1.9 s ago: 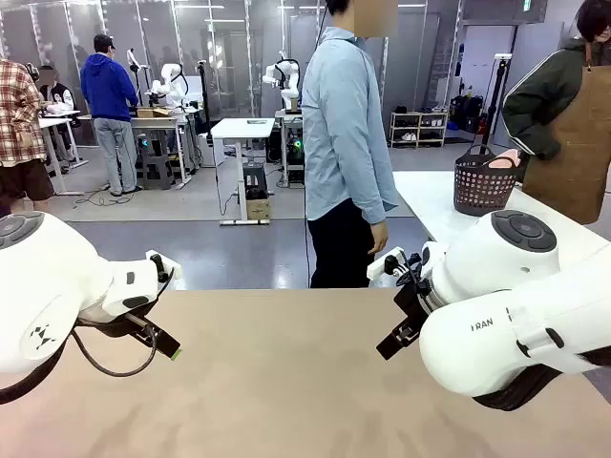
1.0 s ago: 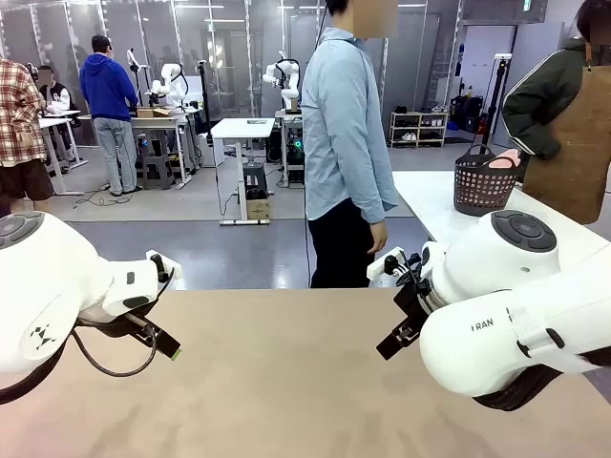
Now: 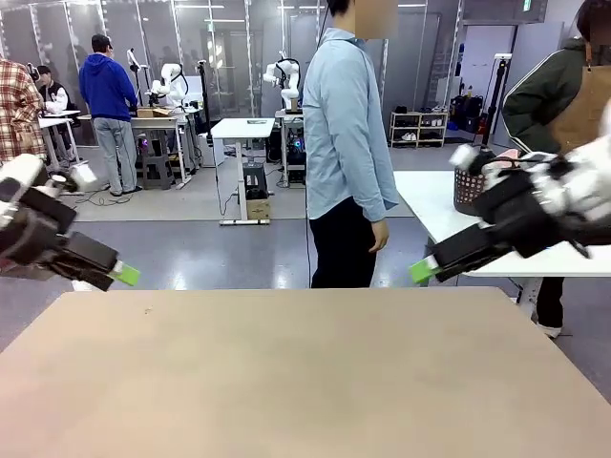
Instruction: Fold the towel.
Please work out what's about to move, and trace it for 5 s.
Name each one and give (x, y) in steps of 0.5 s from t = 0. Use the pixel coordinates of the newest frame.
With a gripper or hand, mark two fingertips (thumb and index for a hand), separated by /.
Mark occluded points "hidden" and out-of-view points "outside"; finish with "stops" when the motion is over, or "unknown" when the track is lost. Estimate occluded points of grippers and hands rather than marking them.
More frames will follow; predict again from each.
black perforated basket: (485, 184) (485, 184) (485, 184) (485, 184) (485, 184) (482, 183) (458, 195) (426, 203) (422, 234) (436, 282) (439, 292)
pink towel: (490, 176) (490, 176) (490, 176) (490, 176) (490, 176) (488, 173) (463, 184) (431, 190) (430, 222) (443, 273) (448, 259)
hand on the left: (386, 242)/(376, 252) (386, 241)/(377, 251) (384, 240)/(375, 249) (405, 223)/(399, 232) (462, 179)/(464, 188) (476, 175)/(482, 186) (449, 185)/(459, 198) (408, 187)/(422, 210) (381, 204)/(389, 236) (394, 237)/(383, 268) (406, 223)/(399, 253)
hand on the right: outside outside outside outside outside outside (379, 216)/(371, 224) (389, 229)/(381, 237) (417, 200)/(431, 195) (437, 228)/(454, 229) (443, 235)/(459, 239)
robot's left gripper: (135, 283)/(112, 285) (44, 235)/(36, 260) outside outside outside stops
robot's right gripper: (436, 280)/(412, 279) (517, 251)/(518, 223) (598, 269)/outside (606, 280)/outside stops

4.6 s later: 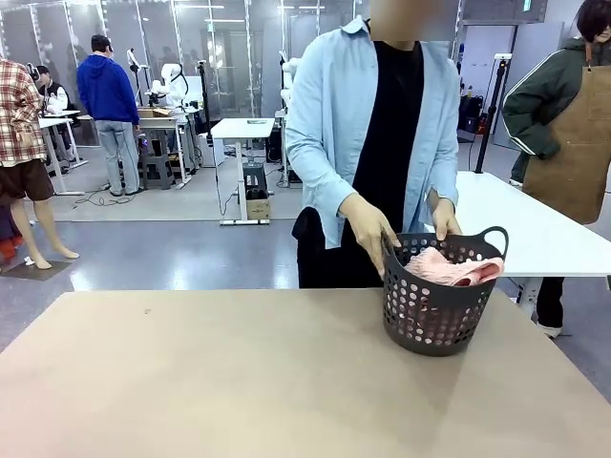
pink towel: (446, 283) (449, 253) (452, 224) (312, 183) (281, 337) (279, 328) (252, 286) (231, 271) (232, 256) (258, 212) (259, 257)
hand on the left: (398, 244)/(384, 275) (408, 218)/(403, 248) (418, 192)/(423, 221) (274, 180)/(277, 200) (266, 294)/(263, 315) (260, 287)/(266, 308) (207, 186)/(204, 197) (198, 146)/(191, 151) (193, 134)/(188, 138) (152, 102)/(149, 111) (151, 166)/(143, 178)
hand on the right: (441, 238)/(457, 240) (444, 235)/(459, 239) (446, 232)/(462, 238) (432, 231)/(450, 232) (396, 240)/(420, 242) (303, 278)/(319, 295) (314, 272)/(320, 293) (288, 277)/(285, 300) (286, 234)/(280, 254) (354, 108)/(353, 119) (360, 173)/(351, 190)

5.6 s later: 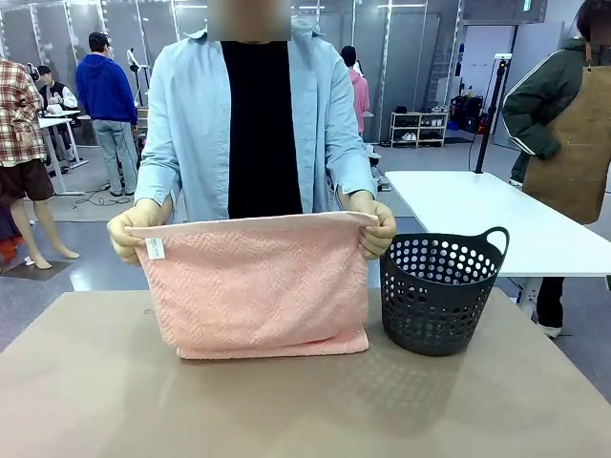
pink towel: (260, 285) (263, 285) (270, 281) (272, 279) (273, 275) (272, 274) (270, 273) (270, 272) stops
hand on the left: (141, 229)/(144, 242) (144, 219)/(148, 233) (153, 205)/(159, 223) (154, 201)/(160, 218) (157, 196)/(162, 213) (156, 195)/(161, 212) (153, 193)/(157, 210) (152, 191)/(157, 208) (152, 190)/(157, 206) (151, 188)/(157, 204) (149, 183)/(153, 200)
hand on the right: (371, 216)/(365, 230) (376, 213)/(368, 225) (390, 214)/(383, 225) (392, 210)/(384, 222) (395, 204)/(388, 216) (396, 201)/(388, 211) (395, 198)/(387, 208) (396, 196)/(388, 207) (397, 195)/(389, 205) (398, 193)/(391, 203) (398, 189)/(391, 200)
robot's left gripper: outside outside outside outside outside (2, 182)/outside (1, 181)/outside (59, 135)/(58, 103) (135, 142)/(143, 110) (170, 161)/(183, 132) (182, 179)/(195, 153)
robot's right gripper: (608, 284)/outside (608, 284)/outside (608, 283)/outside (602, 236)/(607, 220) (545, 202)/(543, 207) (507, 196)/(500, 209) (506, 196)/(501, 209) (470, 152)/(477, 178) (405, 123)/(425, 151) (374, 134)/(395, 162) (361, 158)/(379, 188)

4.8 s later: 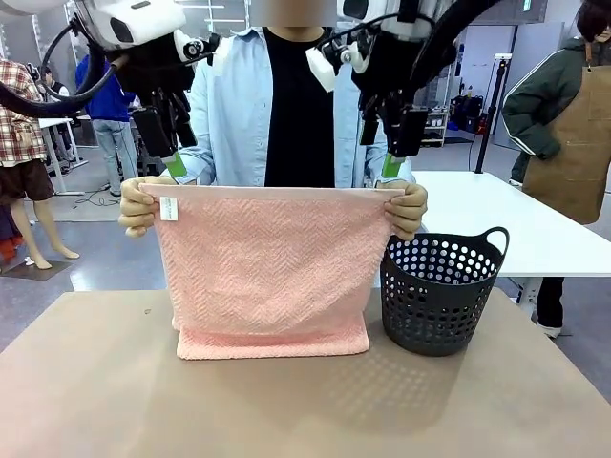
hand on the left: (150, 184)/(154, 200) (149, 182)/(153, 198) (149, 181)/(152, 197) (148, 182)/(151, 198) (149, 183)/(152, 200) (150, 186)/(154, 203) (148, 188)/(152, 205) (148, 188)/(152, 205) (149, 188)/(148, 206) (148, 224)/(147, 241) (172, 280)/(176, 298)
hand on the right: (398, 190)/(391, 201) (398, 187)/(390, 198) (397, 185)/(390, 196) (395, 184)/(388, 194) (394, 183)/(387, 193) (395, 184)/(387, 193) (395, 184)/(387, 194) (393, 183)/(387, 193) (391, 184)/(393, 197) (374, 219)/(368, 236) (355, 268)/(348, 286)
robot's left gripper: (180, 174)/(193, 147) (185, 191)/(199, 165) (184, 224)/(198, 200) (194, 223)/(196, 219) stops
robot's right gripper: (366, 149)/(386, 178) (354, 172)/(369, 201) (349, 185)/(361, 214) (348, 208)/(351, 219) (346, 208)/(348, 217) (347, 211)/(347, 212) stops

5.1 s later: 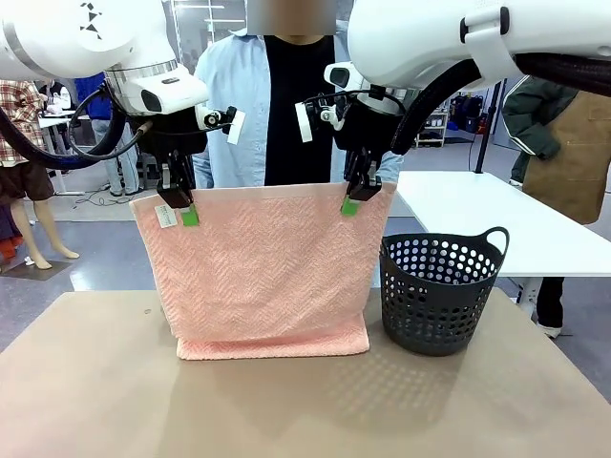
hand on the left: (177, 291)/(181, 309) (182, 305)/(187, 323) (154, 239)/(155, 254) (170, 260)/(172, 277) (177, 262)/(180, 279) (160, 202)/(158, 221) (154, 188)/(151, 205) (150, 187)/(152, 204) (148, 186)/(155, 203) (150, 184)/(158, 201) (156, 177)/(159, 195)
hand on the right: (351, 278)/(344, 296) (347, 282)/(339, 301) (361, 241)/(354, 257) (360, 253)/(353, 268) (362, 248)/(354, 263) (378, 208)/(372, 223) (388, 187)/(389, 199) (386, 180)/(381, 195) (384, 179)/(377, 196) (383, 177)/(376, 194) (384, 175)/(377, 190)
robot's left gripper: (193, 221)/(193, 221) (193, 221)/(193, 221) (193, 221)/(193, 221) (193, 221)/(193, 221) (193, 221)/(193, 221) (193, 221)/(193, 221) (193, 221)/(193, 221) (193, 221)/(193, 221) (193, 221)/(193, 221) (193, 223)/(194, 219) (186, 226)/(197, 200)
robot's right gripper: (347, 211)/(347, 212) (347, 211)/(347, 212) (347, 211)/(347, 212) (347, 212)/(347, 212) (347, 212)/(347, 212) (347, 212)/(347, 212) (347, 212)/(347, 212) (347, 211)/(347, 212) (347, 211)/(347, 212) (347, 211)/(347, 212) (345, 191)/(352, 219)

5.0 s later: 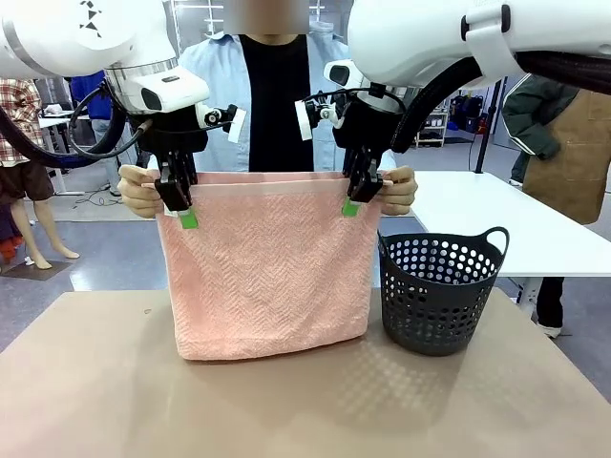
pink towel: (268, 262) (271, 259) (276, 250) stops
hand on the left: (156, 177)/(159, 195) (155, 172)/(160, 186) (157, 161)/(165, 177) (156, 158)/(161, 172) (155, 156)/(156, 168) (154, 153)/(152, 164) (153, 151)/(151, 163) (152, 150)/(150, 162) (153, 151)/(151, 164) (152, 156)/(151, 171) (149, 164)/(150, 182)
hand on the right: (384, 175)/(377, 190) (384, 172)/(379, 185) (395, 157)/(387, 170) (395, 154)/(386, 167) (395, 151)/(385, 163) (394, 148)/(385, 160) (395, 147)/(386, 160) (395, 147)/(386, 160) (395, 147)/(385, 161) (395, 154)/(382, 168) (391, 172)/(381, 182)
robot's left gripper: (186, 226)/(197, 200) (183, 204)/(194, 177) (170, 169)/(184, 139) (170, 176)/(184, 147) (177, 177)/(188, 150) (185, 183)/(195, 157) (197, 190)/(199, 183) (202, 192)/(202, 191) stops
robot's right gripper: (345, 191)/(352, 219) (343, 166)/(351, 197) (351, 131)/(361, 163) (351, 130)/(360, 160) (352, 144)/(360, 172) (350, 153)/(358, 180) (350, 180)/(353, 191) (351, 185)/(351, 187) stops

